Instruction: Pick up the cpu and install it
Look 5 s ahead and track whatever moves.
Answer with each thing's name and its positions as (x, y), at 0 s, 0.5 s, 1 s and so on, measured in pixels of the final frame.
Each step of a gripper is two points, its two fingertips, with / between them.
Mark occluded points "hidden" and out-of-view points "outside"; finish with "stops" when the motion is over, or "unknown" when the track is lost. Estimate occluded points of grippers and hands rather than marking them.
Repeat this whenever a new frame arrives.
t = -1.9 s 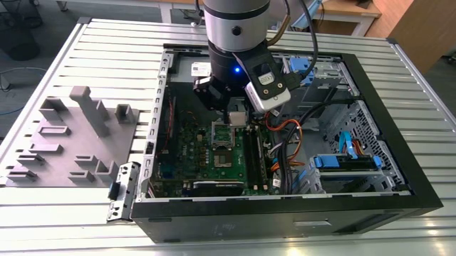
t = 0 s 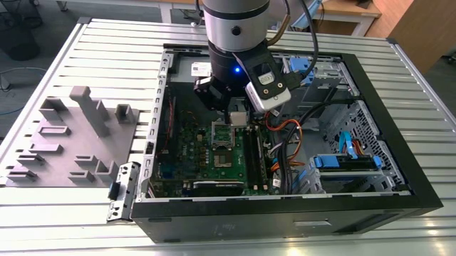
square silver CPU chip: (238, 119) (238, 119) (238, 119) (239, 119) (239, 119) (239, 119) (240, 119) (239, 119) (235, 118) (232, 118) (228, 118)
gripper: (251, 123)/(232, 123) (252, 123)/(232, 123) (252, 123)/(232, 123) (252, 123)/(232, 123) (252, 123)/(233, 123) (253, 123)/(233, 123) (253, 123)/(233, 123) (253, 123)/(233, 123) (253, 123)/(233, 123) (248, 123)/(228, 123) (241, 123)/(221, 122)

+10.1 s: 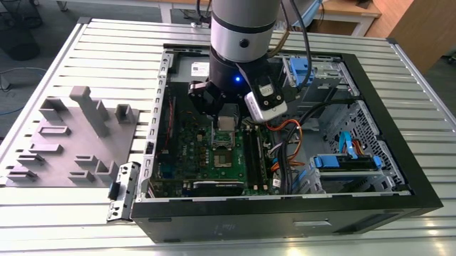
square silver CPU chip: (226, 124) (226, 127) (226, 129) (226, 131) (226, 133) (226, 137) (225, 139) (225, 140) stops
gripper: (239, 128)/(220, 128) (239, 131)/(220, 131) (238, 134)/(220, 134) (238, 136)/(220, 136) (238, 138)/(220, 138) (238, 141)/(220, 141) (237, 143)/(220, 143) (237, 145)/(219, 145) stops

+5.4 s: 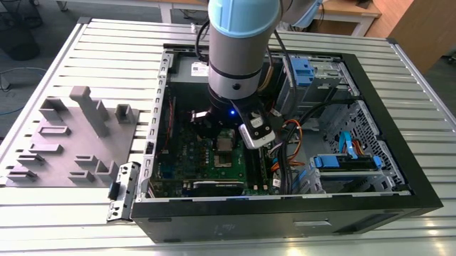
square silver CPU chip: (224, 144) (224, 146) (224, 147) (224, 149) (224, 149) (224, 149) (223, 150) (223, 152) stops
gripper: (237, 148)/(219, 148) (237, 149)/(219, 149) (237, 151)/(219, 151) (237, 152)/(219, 153) (237, 153)/(219, 153) (236, 153)/(219, 153) (235, 154)/(218, 154) (235, 155)/(217, 155) stops

